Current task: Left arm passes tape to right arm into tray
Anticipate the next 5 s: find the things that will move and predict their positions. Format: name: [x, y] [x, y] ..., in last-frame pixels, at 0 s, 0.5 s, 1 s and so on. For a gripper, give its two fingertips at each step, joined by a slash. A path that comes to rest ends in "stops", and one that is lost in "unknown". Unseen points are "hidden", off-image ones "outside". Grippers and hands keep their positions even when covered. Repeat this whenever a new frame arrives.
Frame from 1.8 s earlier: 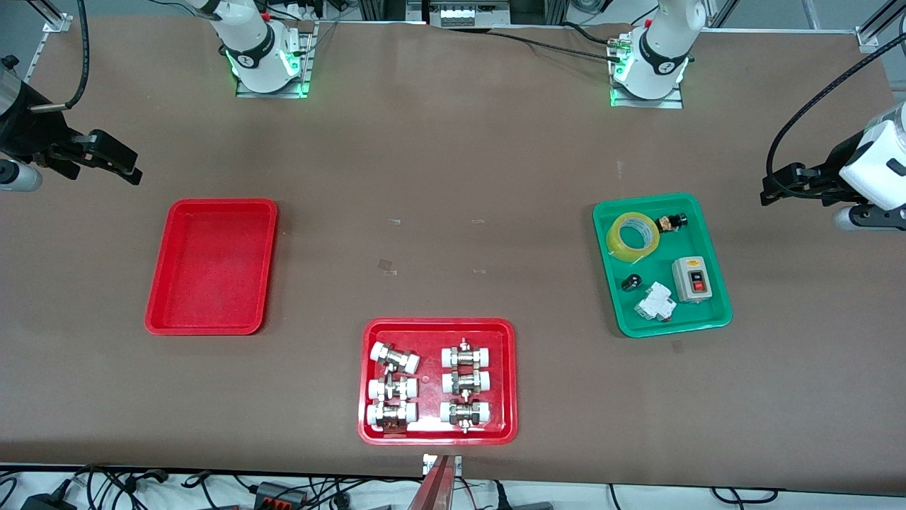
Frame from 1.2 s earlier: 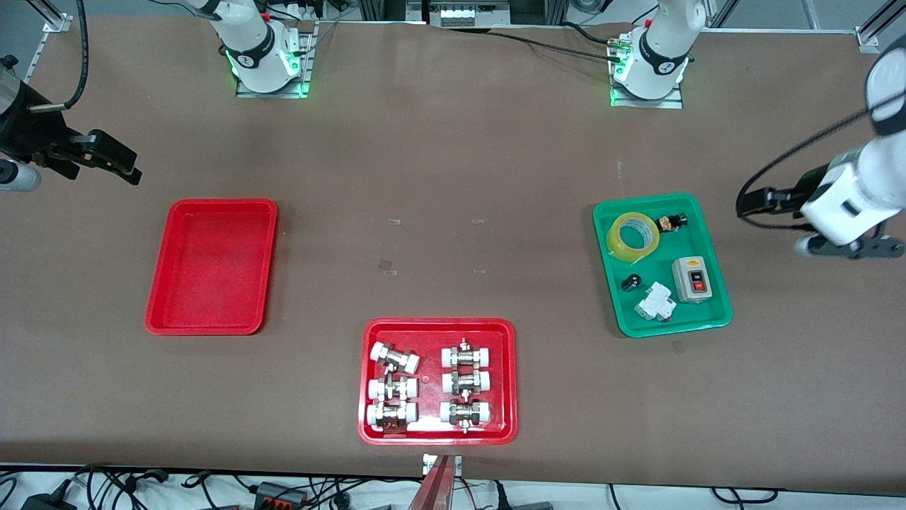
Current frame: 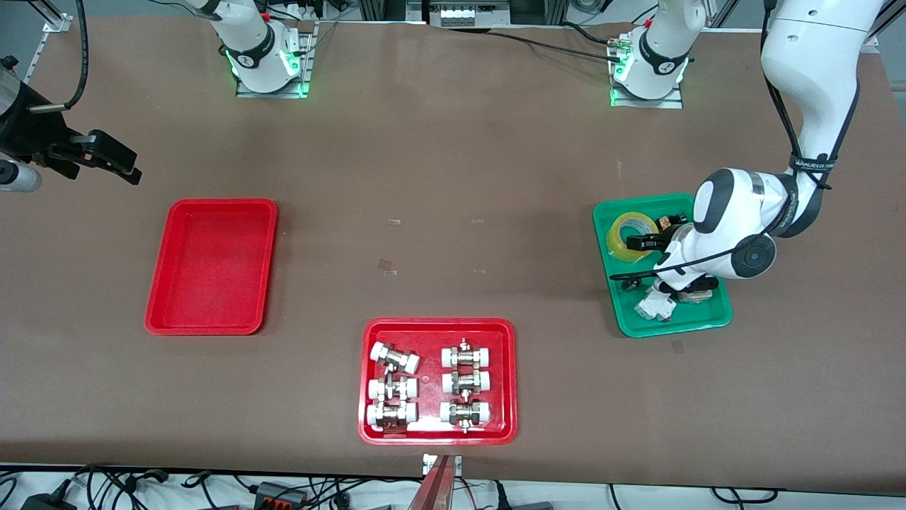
yellow tape roll: [633, 237] [633, 237] [633, 237] [637, 236] [652, 233] [561, 237] [481, 243] [433, 249] [385, 255] [353, 263] [350, 265]
robot's left gripper: [631, 240]/[667, 237] [632, 232]/[667, 229] [645, 231]/[662, 230] [651, 233]/[660, 233] [677, 224]/[687, 224] [630, 200]/[642, 201] [483, 244]/[492, 243] [404, 262]/[412, 259] [382, 246]/[390, 242] [365, 250]/[372, 245] [362, 249]/[369, 244]
robot's right gripper: [78, 174]/[135, 179] [78, 174]/[135, 179] [78, 174]/[135, 179] [76, 174]/[133, 179] [76, 174]/[133, 179] [87, 172]/[143, 177] [100, 170]/[154, 176] [152, 180]/[195, 169] [221, 236]/[237, 208] [275, 269]/[285, 238] [313, 286]/[326, 257]

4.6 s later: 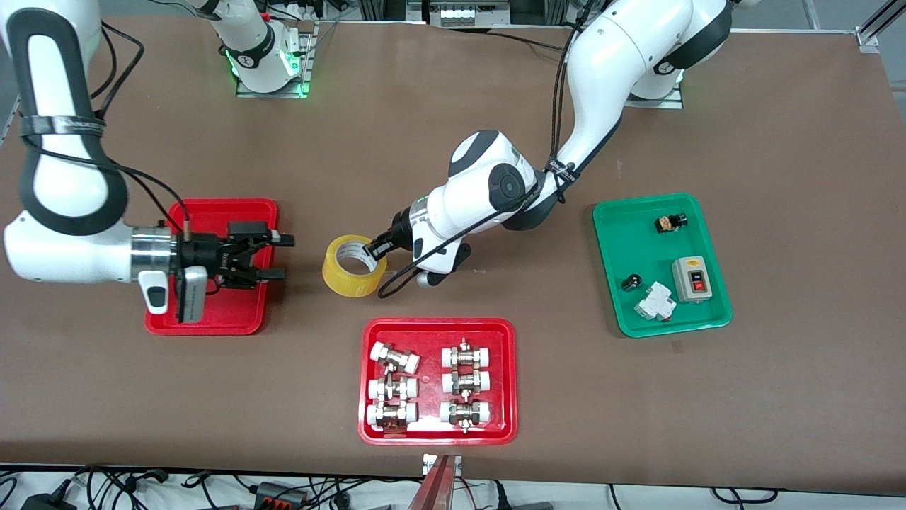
yellow tape roll: [353, 265] [350, 265] [350, 265] [329, 265] [308, 265] [252, 249] [220, 238] [207, 247] [205, 256] stops
robot's left gripper: [364, 250]/[371, 245] [362, 249]/[369, 244] [362, 249]/[369, 244] [362, 250]/[369, 244] [398, 265]/[423, 243] [560, 280]/[591, 244] [719, 260]/[759, 230] [719, 246]/[779, 233] [733, 235]/[794, 229] [741, 221]/[802, 217] [756, 216]/[816, 214]
robot's right gripper: [284, 273]/[294, 242] [318, 288]/[332, 260] [331, 283]/[340, 266] [331, 283]/[339, 267] [313, 287]/[320, 272] [225, 265]/[229, 252] [204, 251]/[208, 239] [187, 267]/[200, 243] [161, 284]/[184, 253] [144, 249]/[187, 229] [111, 180]/[165, 176]

